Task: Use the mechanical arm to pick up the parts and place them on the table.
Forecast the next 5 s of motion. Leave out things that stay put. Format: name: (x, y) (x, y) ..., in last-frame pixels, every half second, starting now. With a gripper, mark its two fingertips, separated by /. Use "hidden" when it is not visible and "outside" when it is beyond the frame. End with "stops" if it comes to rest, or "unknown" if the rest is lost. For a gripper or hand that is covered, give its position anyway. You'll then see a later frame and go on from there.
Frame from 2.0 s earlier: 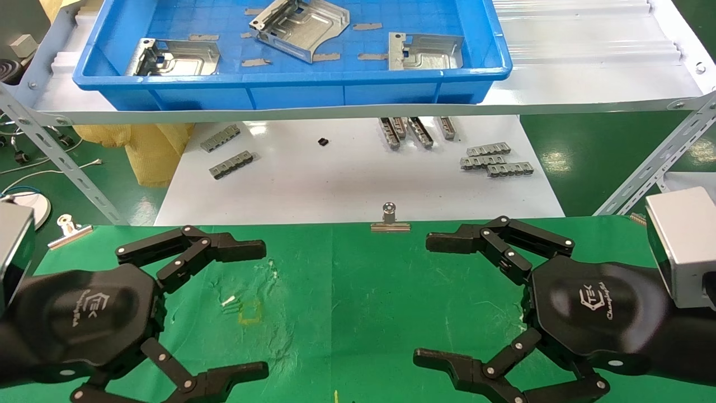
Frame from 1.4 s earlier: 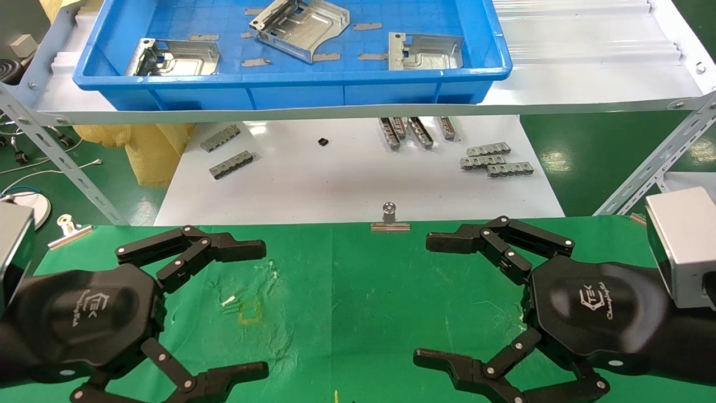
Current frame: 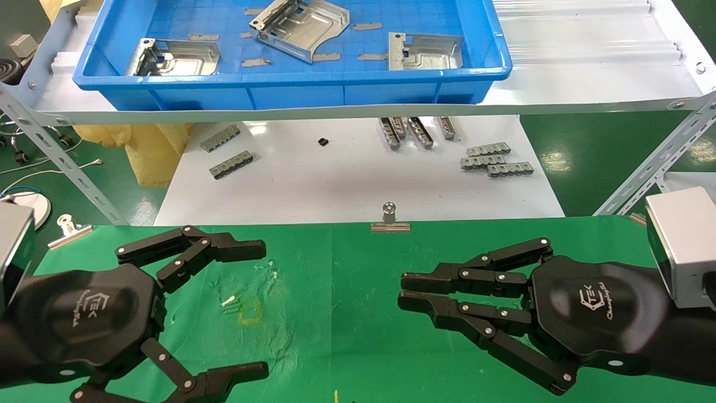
stamped metal plate: (300, 27) (300, 27) (300, 27) (300, 27) (300, 27) (302, 28) (313, 32) (339, 26) (351, 32) (328, 85) (286, 238)
robot's left gripper: (269, 348)/(265, 251) (271, 331)/(265, 236) (311, 103)/(284, 45) outside (307, 6)/outside (307, 22)/(274, 2) (307, 21)/(290, 11) outside outside (321, 41)/(318, 30) (292, 208)/(292, 199)
robot's right gripper: (442, 299)/(443, 282) (442, 292)/(442, 288) (442, 292)/(442, 288) (442, 292)/(442, 288) (442, 292)/(442, 288) (442, 300)/(443, 280) (449, 321)/(450, 264) (458, 337)/(459, 254) stops

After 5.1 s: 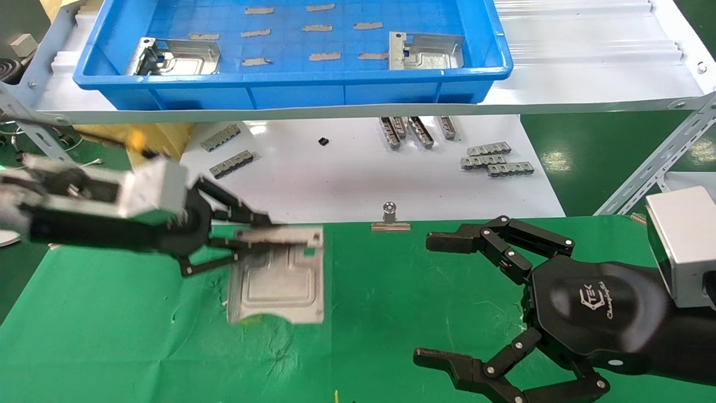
stamped metal plate: (276, 274) (261, 324) (248, 299) stops
robot's left gripper: (288, 234)/(288, 225) (269, 282)/(270, 274) (258, 273)/(258, 265) (271, 263)/(269, 246) (273, 265)/(268, 229) (281, 268)/(271, 218) (283, 268)/(270, 211) (277, 283)/(266, 215) (270, 336)/(265, 244) (268, 359)/(265, 257) (268, 351)/(265, 253)

